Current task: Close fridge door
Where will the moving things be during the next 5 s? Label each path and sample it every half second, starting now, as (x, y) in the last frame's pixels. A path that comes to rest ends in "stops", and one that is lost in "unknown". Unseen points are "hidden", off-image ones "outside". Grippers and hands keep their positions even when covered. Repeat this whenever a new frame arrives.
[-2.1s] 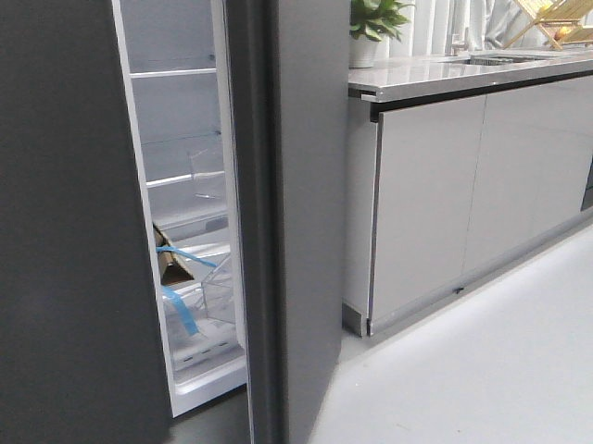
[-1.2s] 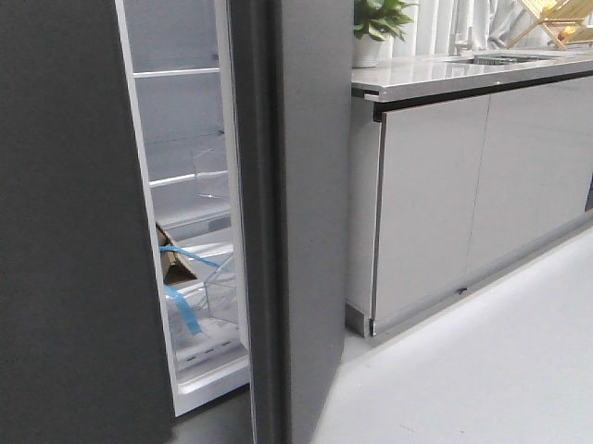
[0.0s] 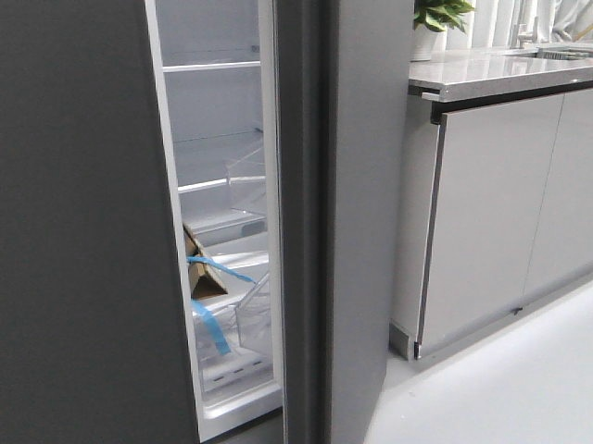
dark gray fridge door: (335, 212) (325, 214) (331, 214) (342, 214) (350, 215) (355, 215) (360, 215) stops

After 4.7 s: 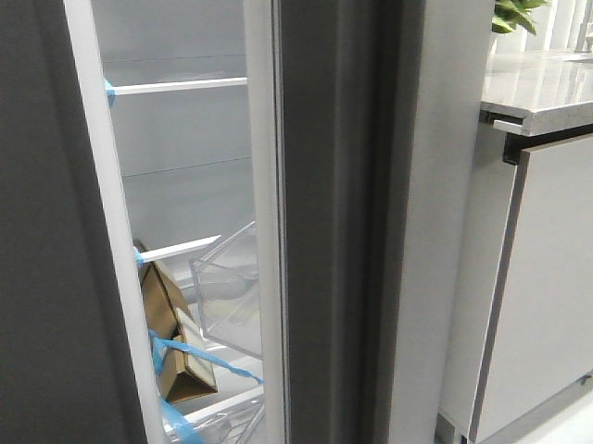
dark gray fridge door: (364, 215) (364, 215) (349, 213) (318, 211) (286, 210) stops

